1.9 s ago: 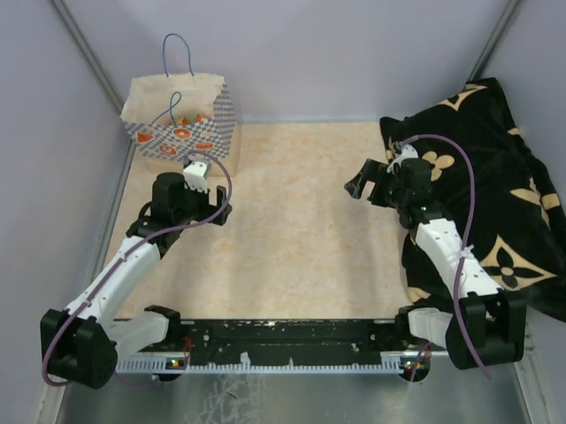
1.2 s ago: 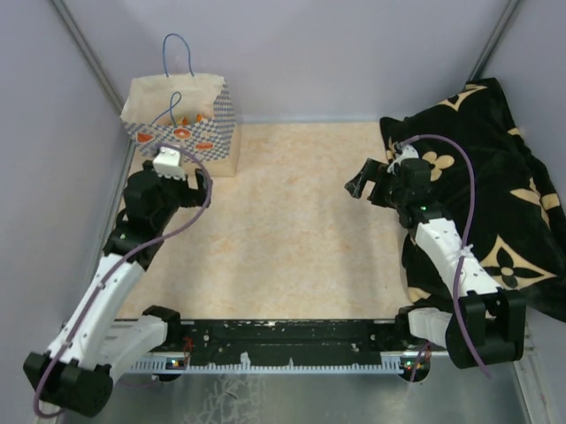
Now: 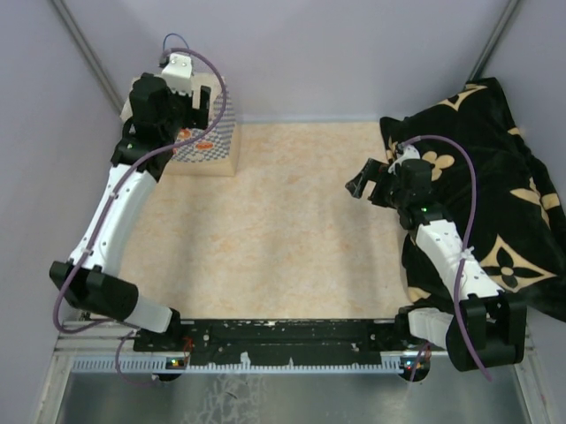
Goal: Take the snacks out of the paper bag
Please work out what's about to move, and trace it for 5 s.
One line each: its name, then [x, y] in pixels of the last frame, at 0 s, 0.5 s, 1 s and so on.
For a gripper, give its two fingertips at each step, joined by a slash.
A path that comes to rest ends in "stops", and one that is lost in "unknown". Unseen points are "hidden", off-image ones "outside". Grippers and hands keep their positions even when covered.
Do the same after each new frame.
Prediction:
checkered paper bag: [183, 125] [183, 125] [183, 125] [183, 125] [184, 125] [190, 130] [201, 169] [203, 178] stops
orange Fox's candy packet: hidden hidden [197, 125] [197, 125] [198, 125] [201, 131] [210, 173] [212, 184] [214, 184] [215, 183] [220, 180]
orange Fox's candy packet: hidden hidden [180, 126] hidden [180, 126] hidden [188, 182] stops
robot's left gripper: [166, 98]/[202, 106] [157, 115]/[174, 117] [184, 109]/[184, 109] [157, 109]/[191, 110] [161, 102]/[181, 103] [197, 127]/[197, 127] [190, 146]/[193, 146] [146, 158]/[180, 159] [123, 170]/[161, 163] [125, 176]/[161, 167] [119, 160]/[152, 147]
robot's right gripper: [348, 184]/[374, 192] [348, 184]/[373, 192] [310, 181]/[335, 181] [255, 142]/[283, 138] [258, 164]/[285, 157] [253, 137]/[282, 134] [249, 129]/[279, 126] [235, 129]/[261, 115] [227, 147]/[239, 135] [229, 144]/[231, 142] [243, 138]/[243, 137]

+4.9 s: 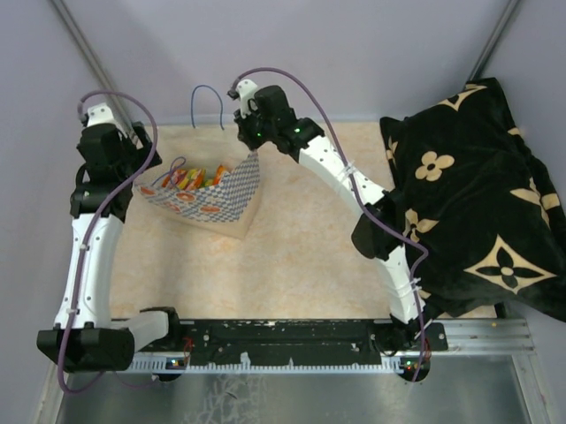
checkered paper bag: [202, 179] [243, 171] [268, 163] [302, 147] [330, 143] [323, 162] [318, 175] [318, 175] [320, 172] [323, 162] [321, 160]
orange Fox's candy packet: [216, 181] [255, 174] [279, 168] [320, 156] [350, 154] [327, 174] [311, 187] [311, 187] [312, 185] [321, 174] [324, 178]
orange Fox's candy packet: [187, 181] [225, 167] [249, 163] [284, 150] [317, 139] [311, 156] [307, 167] [307, 167] [307, 165] [309, 154] [311, 157]
robot's left gripper: [117, 162]/[151, 149] [144, 165]/[173, 153] [176, 162]/[204, 156] [182, 160]/[210, 156] [197, 176]/[224, 175] [208, 199]/[233, 199] [229, 206]/[251, 202] [273, 218]/[276, 217] [300, 210]/[300, 210] [331, 187]/[331, 187] [275, 210]/[277, 208]
robot's right gripper: [240, 137]/[240, 137] [291, 135]/[292, 135] [313, 124]/[313, 124] [342, 102]/[342, 102] [347, 118]/[347, 117] [327, 162]/[328, 162] [330, 165]/[331, 165] [333, 163]/[333, 163] [327, 159]/[327, 159] [323, 144]/[323, 144] [318, 155]/[319, 155]

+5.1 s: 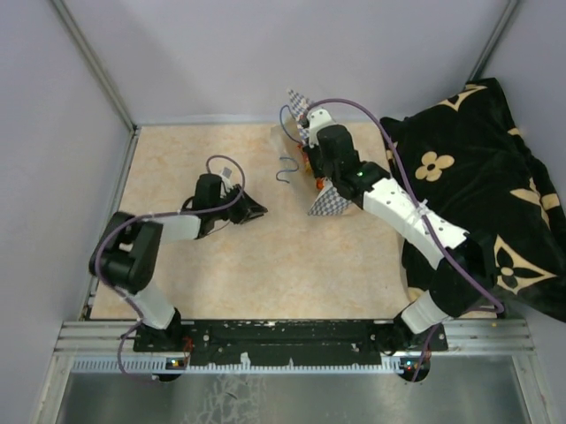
checkered paper bag: [320, 159] [303, 174] [295, 186] [294, 186] [294, 186] [296, 186] [299, 184] [316, 172] [335, 155] [341, 150] [341, 150]
robot's left gripper: [263, 213]/[267, 210] [212, 204]/[229, 196] [203, 217]/[224, 208] [226, 213]/[243, 206] [239, 212]/[254, 206] [249, 216]/[264, 212] [270, 217]/[284, 213] [303, 191]/[317, 187] [312, 174]/[327, 172] [274, 214]/[289, 219] [259, 240]/[275, 242]
robot's right gripper: [313, 158]/[314, 158] [283, 182]/[283, 182] [236, 228]/[261, 207] [323, 149]/[350, 145] [330, 156]/[343, 157] [328, 152]/[333, 153] [332, 147]/[332, 147] [353, 127]/[353, 127] [370, 113]/[370, 113] [365, 107]/[391, 113] [271, 169]/[295, 149]

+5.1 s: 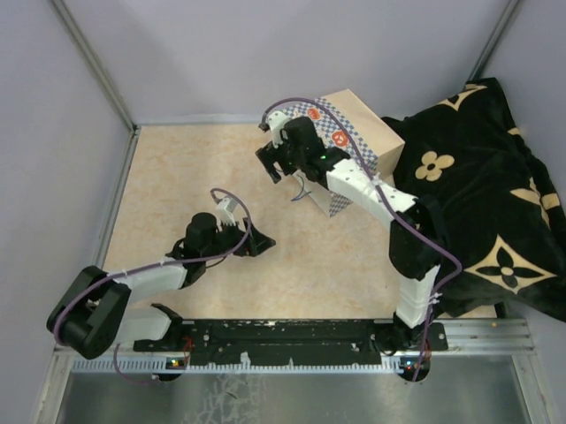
orange Fox's candy packet: hidden hidden hidden [340, 173] [337, 174] [331, 176] [315, 179] [242, 184] [206, 171] [224, 181] [210, 185]
robot's left gripper: [259, 239]/[274, 242] [259, 235]/[275, 237] [295, 190]/[305, 191] [311, 163]/[321, 163] [320, 167]/[328, 167] [335, 169]/[335, 169] [308, 183]/[308, 183] [239, 168]/[239, 168] [218, 159]/[218, 159] [212, 161]/[212, 161] [191, 155]/[203, 164]
robot's right gripper: [267, 171]/[288, 153] [269, 164]/[269, 164] [305, 126]/[306, 126] [315, 136]/[316, 136] [319, 138]/[319, 138] [324, 134]/[324, 134] [328, 129]/[328, 129] [326, 136]/[326, 135] [319, 143]/[320, 143] stops

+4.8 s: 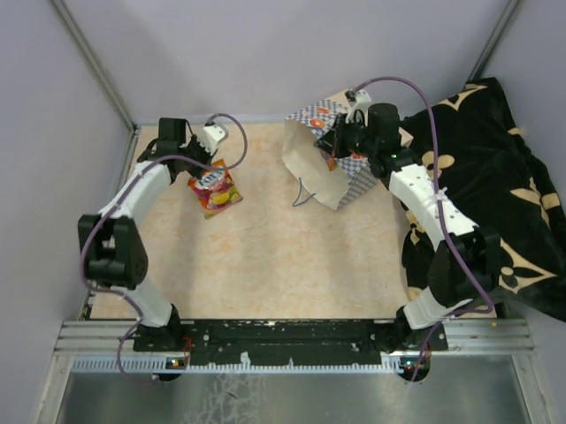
orange Fox's candy packet: [215, 189] [201, 175] [202, 175] [203, 175] [203, 175] [202, 168] [198, 158] [196, 156] [195, 156] [192, 156] [180, 154]
robot's left gripper: [208, 166]/[209, 167] [173, 142]/[200, 146] [199, 174]/[208, 169] [192, 177]/[208, 170] [179, 177]/[202, 171] [183, 168]/[205, 164] [179, 146]/[202, 147] [178, 145]/[202, 147] [197, 154]/[219, 154] [191, 154]/[214, 155] [168, 155]/[192, 157]
robot's right gripper: [316, 143]/[316, 143] [316, 150]/[317, 150] [313, 162]/[314, 162] [313, 163]/[314, 163] [312, 163]/[312, 163] [311, 164]/[311, 164] [311, 165]/[311, 164] [310, 165]/[310, 165] [306, 167]/[307, 167] stops

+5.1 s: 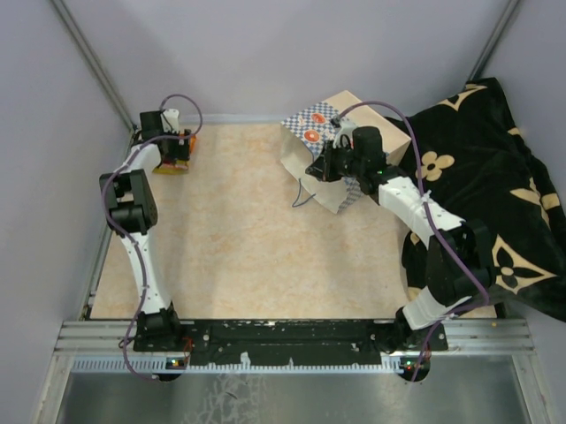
orange Fox's candy packet: [174, 153] [165, 152] stops
orange Fox's candy packet: hidden hidden hidden [333, 156] [333, 157] [326, 160] [306, 165] [244, 176] [198, 182] [199, 185] [215, 170]
robot's left gripper: [162, 152]/[186, 155] [155, 150]/[179, 153] [205, 127]/[230, 130] [281, 168]/[291, 168] [305, 149]/[321, 150] [311, 146]/[328, 145] [305, 171]/[305, 171] [246, 179]/[246, 179] [193, 185]/[193, 185] [206, 193]/[206, 193] [224, 183]/[224, 183]
robot's right gripper: [306, 171]/[307, 170] [307, 172]/[307, 172] [309, 160]/[309, 160] [316, 131]/[316, 131] [320, 140]/[321, 140] [325, 149]/[325, 149] [325, 148]/[326, 148] [323, 143]/[324, 143] [321, 145]/[322, 145] [321, 148]/[321, 148] [321, 153]/[321, 153]

